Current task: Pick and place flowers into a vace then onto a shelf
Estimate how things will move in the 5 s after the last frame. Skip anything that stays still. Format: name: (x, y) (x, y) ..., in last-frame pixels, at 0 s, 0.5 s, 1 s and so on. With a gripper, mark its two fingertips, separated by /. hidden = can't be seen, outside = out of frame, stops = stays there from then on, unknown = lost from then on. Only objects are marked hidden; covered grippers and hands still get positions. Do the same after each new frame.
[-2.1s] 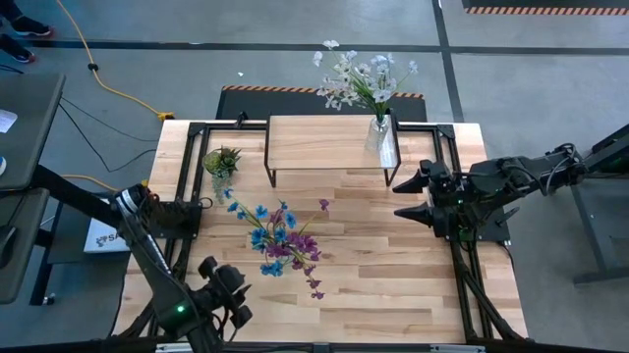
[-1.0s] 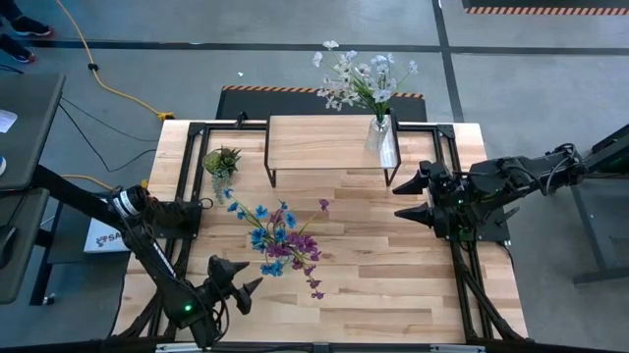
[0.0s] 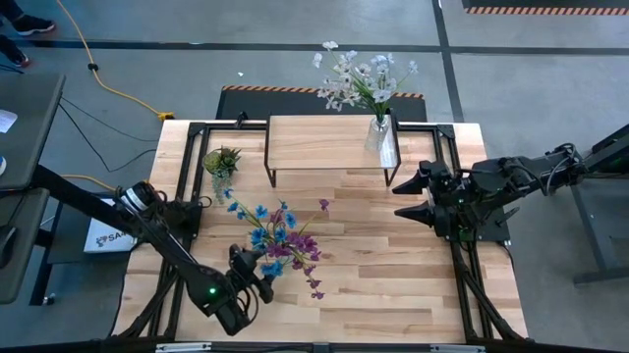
robot's left gripper: (269, 249)/(284, 267) (277, 245)/(291, 262) (277, 243)/(292, 260) (278, 241)/(292, 258) (279, 241)/(292, 255) (284, 242)/(295, 253) (283, 240)/(295, 251) (285, 240)/(296, 252) (285, 236)/(297, 247) stops

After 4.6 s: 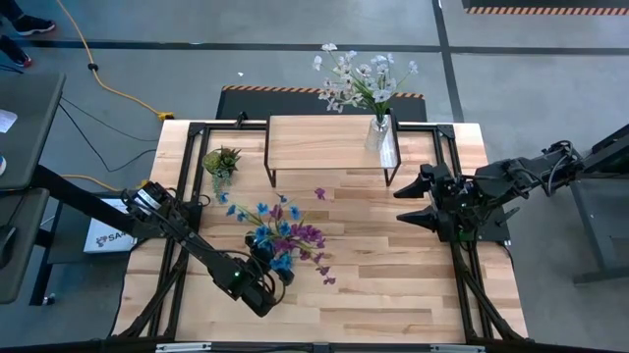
glass vase with blue and purple flowers: (285, 238) (285, 237) (289, 239) (286, 235) (281, 213) (279, 174) (277, 127) (258, 86) (247, 58) (250, 49) (257, 49)
robot's left gripper: (286, 236)/(296, 246) (287, 237)/(295, 245) (290, 238)/(297, 246) (290, 234)/(298, 243) (287, 216)/(295, 226) (286, 168)/(295, 177) (279, 136)/(289, 144) (260, 108)/(272, 114) (254, 84)/(266, 88) (253, 69)/(265, 72) (271, 74)/(281, 76)

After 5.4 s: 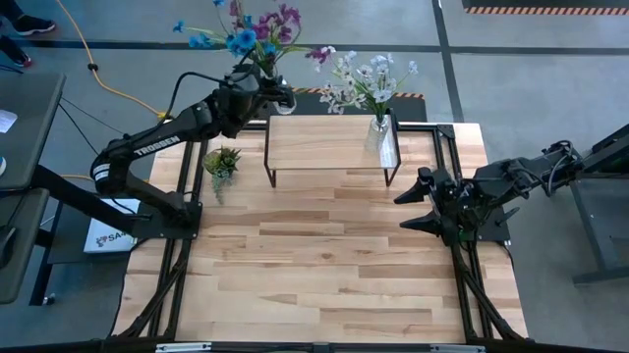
glass vase with blue and purple flowers: (262, 49) (260, 40) (261, 39) (264, 45) (262, 44) (273, 59) (281, 70) (284, 77) (289, 86) (292, 94) (291, 98)
robot's left gripper: (271, 74)/(282, 75) (262, 56)/(272, 57) (269, 65)/(279, 66) (270, 74)/(280, 75) (266, 71)/(277, 71) (275, 84)/(285, 84) (281, 94)/(291, 95) (281, 101)/(291, 103) (284, 110)/(295, 112) (290, 115)/(301, 117) (290, 120)/(301, 123)

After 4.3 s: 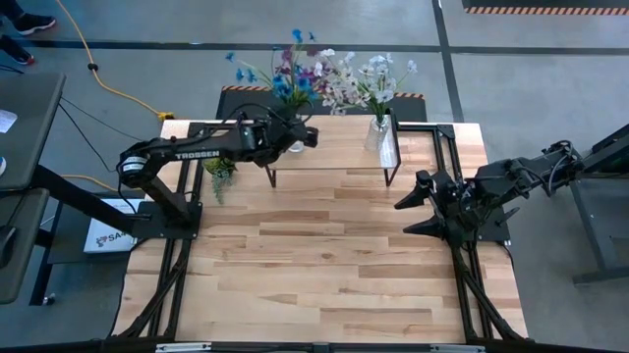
glass vase with blue and purple flowers: (293, 92) (291, 96) (290, 100) (289, 105) stops
robot's left gripper: (290, 114)/(300, 116) (289, 119)/(301, 122) (289, 122)/(302, 126) (288, 125)/(302, 129) (284, 127)/(303, 132) (282, 127)/(304, 133) (279, 126)/(302, 133) (280, 125)/(302, 134) (281, 124)/(305, 133) (283, 123)/(309, 134) (286, 131)/(312, 145)

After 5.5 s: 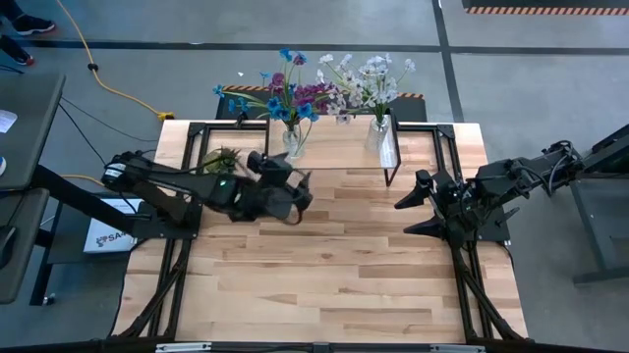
robot's left gripper: (288, 150)/(312, 168) (288, 189)/(307, 216) (297, 223)/(307, 254) (288, 226)/(294, 251) (272, 224)/(273, 231) (243, 196)/(244, 200) (219, 186)/(219, 190) (201, 163)/(201, 166) (197, 155)/(197, 158) (209, 170)/(209, 173) (221, 190)/(221, 193)
robot's right gripper: (403, 231)/(393, 209) (403, 231)/(393, 209) (403, 228)/(392, 207) (404, 227)/(393, 205) (401, 221)/(392, 199) (410, 216)/(399, 193) (449, 198)/(433, 174) (459, 189)/(445, 164) (493, 177)/(477, 152) (495, 191)/(477, 165) (484, 201)/(466, 176)

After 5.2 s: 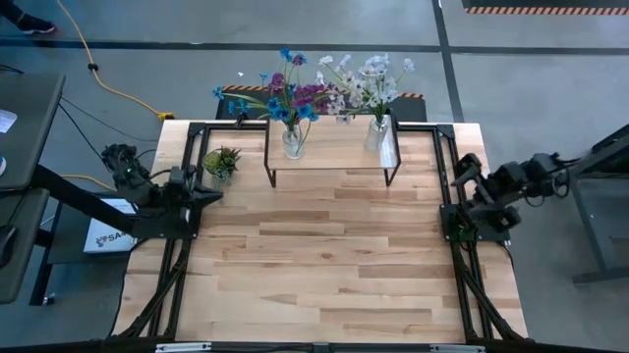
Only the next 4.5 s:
robot's left gripper: (223, 193)/(223, 196) (227, 199)/(227, 203) (233, 206)/(232, 209) (238, 214)/(238, 217) (243, 216)/(242, 220) (254, 204)/(255, 207) (249, 196)/(248, 199) (247, 194)/(247, 197) stops
robot's right gripper: (468, 208)/(452, 184) (443, 219)/(429, 195) (431, 232)/(416, 210) (433, 239)/(417, 217) (434, 238)/(418, 216) (426, 233)/(414, 210) (429, 229)/(417, 205) (412, 223)/(405, 200) (406, 215)/(401, 193) (406, 214)/(400, 192)

